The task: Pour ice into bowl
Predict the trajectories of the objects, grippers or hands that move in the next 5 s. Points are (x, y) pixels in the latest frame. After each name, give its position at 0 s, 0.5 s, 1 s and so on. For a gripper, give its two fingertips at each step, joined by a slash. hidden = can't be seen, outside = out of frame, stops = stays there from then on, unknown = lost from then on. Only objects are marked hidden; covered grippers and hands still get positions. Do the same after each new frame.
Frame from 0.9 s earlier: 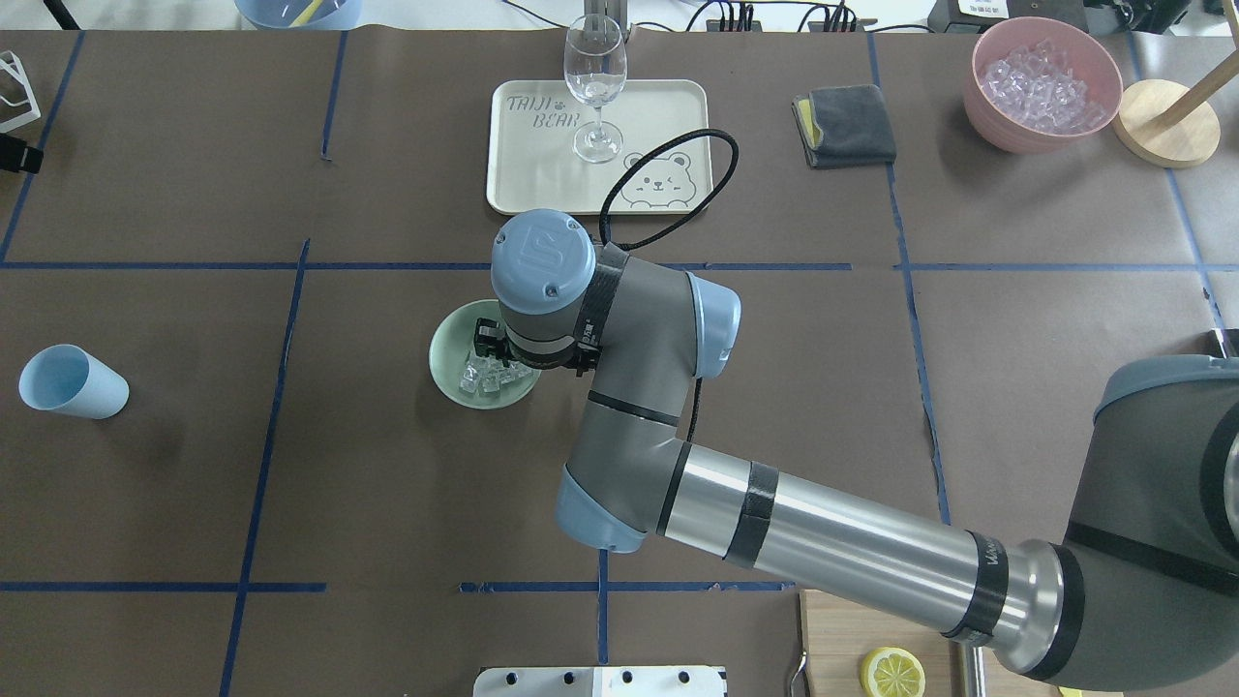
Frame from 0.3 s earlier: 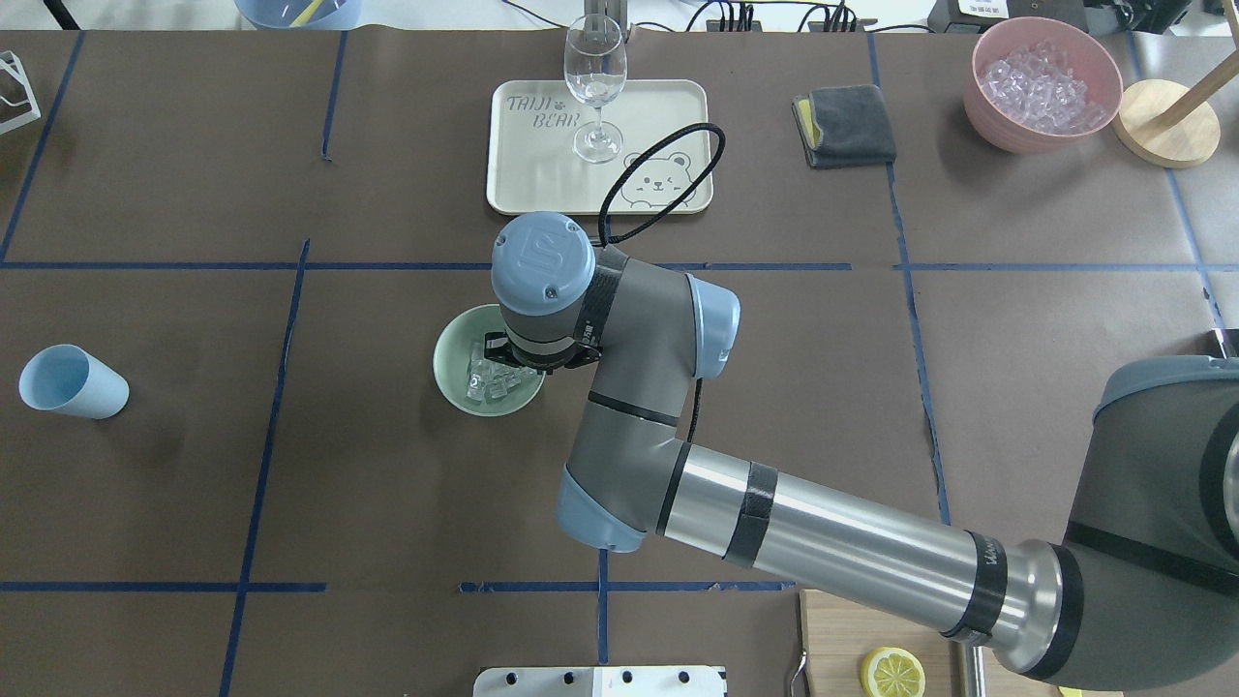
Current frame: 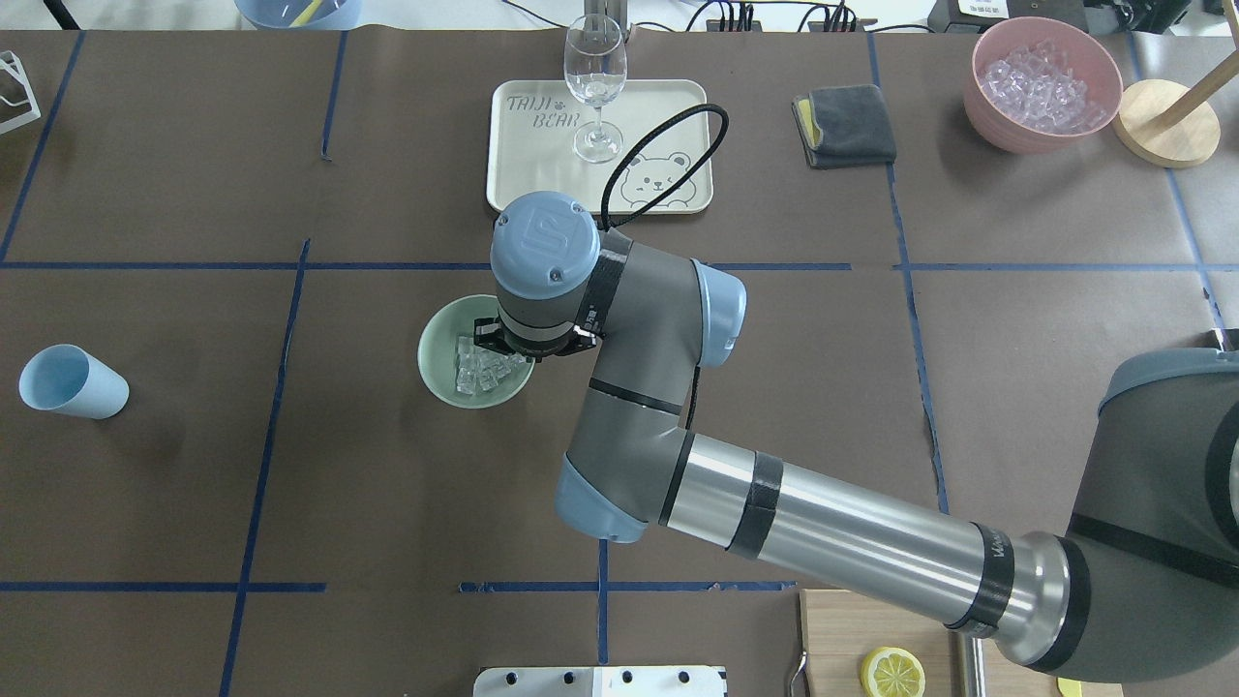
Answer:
green bowl with ice: (476, 350) (531, 286) (719, 215) (929, 237) (1034, 296) (1053, 326) (1057, 339) stops
robot's right gripper: (539, 359)/(543, 359) (573, 302)/(577, 303) (753, 231)/(757, 232) (984, 237)/(988, 236) (1084, 297)/(1088, 297) (1096, 334)/(1099, 334) (1095, 346)/(1111, 348) (1116, 317)/(1172, 324) outside outside outside

